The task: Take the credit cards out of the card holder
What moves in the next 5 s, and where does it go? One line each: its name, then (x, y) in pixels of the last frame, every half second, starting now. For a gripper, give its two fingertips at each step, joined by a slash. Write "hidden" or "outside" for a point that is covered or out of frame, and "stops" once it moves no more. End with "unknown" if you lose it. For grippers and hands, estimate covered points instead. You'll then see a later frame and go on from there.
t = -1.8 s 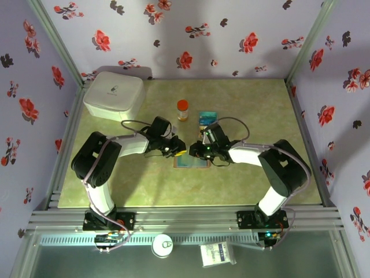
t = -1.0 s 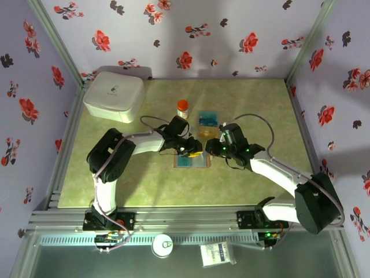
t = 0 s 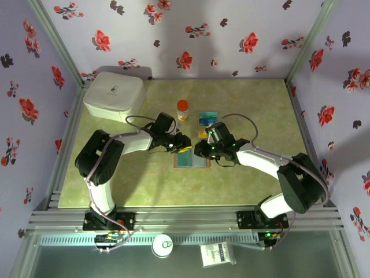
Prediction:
robot's left gripper: (189, 146)/(192, 144) (183, 149)/(185, 148) (179, 150)/(180, 149) (173, 148)/(175, 146) (169, 140)/(172, 139) (138, 124)/(154, 121) (127, 121)/(137, 112) (127, 121)/(133, 110) (153, 131)/(163, 126) (177, 153)/(180, 151) (178, 154)/(178, 154)
robot's right gripper: (194, 151)/(197, 152) (189, 155)/(192, 156) (192, 158)/(195, 159) (189, 157)/(192, 159) (191, 155)/(195, 156) (192, 152)/(195, 153) (192, 149)/(195, 149) (191, 147)/(195, 148) (187, 149)/(191, 150) (185, 152)/(189, 153) (183, 154)/(187, 155)

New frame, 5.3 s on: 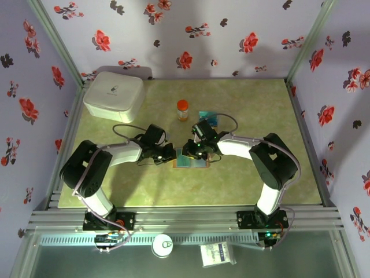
teal credit card: (183, 158) (184, 157) (186, 157) (186, 157) (186, 157) (185, 157) (184, 157) (187, 157) (191, 156) stops
robot's right gripper: (182, 154)/(185, 155) (184, 155)/(187, 156) (185, 156)/(189, 157) (186, 154)/(190, 155) (186, 154)/(191, 155) (186, 155)/(191, 156) (185, 155)/(188, 156) (187, 154)/(189, 155) (193, 153)/(194, 154) stops

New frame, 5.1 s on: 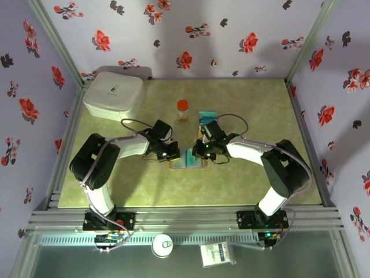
teal credit card: (192, 157) (192, 155) (200, 141) (206, 129) (209, 120) (211, 113) (210, 113) stops
robot's left gripper: (180, 156)/(180, 156) (180, 156)/(180, 156) (177, 155)/(177, 155) (174, 152)/(174, 152) (166, 152)/(167, 152) (164, 154)/(165, 153) (163, 154)/(165, 154) (157, 154)/(161, 152) (134, 145)/(151, 139) (111, 141)/(131, 136) (98, 135)/(119, 132)
robot's right gripper: (192, 154)/(193, 154) (192, 152)/(192, 152) (200, 135)/(200, 135) (205, 127)/(205, 127) (210, 109)/(210, 109) (208, 110)/(208, 110) (207, 110)/(208, 109) (208, 108)/(209, 104) (212, 109)/(223, 97) (227, 123)/(245, 115) (239, 133)/(259, 132)

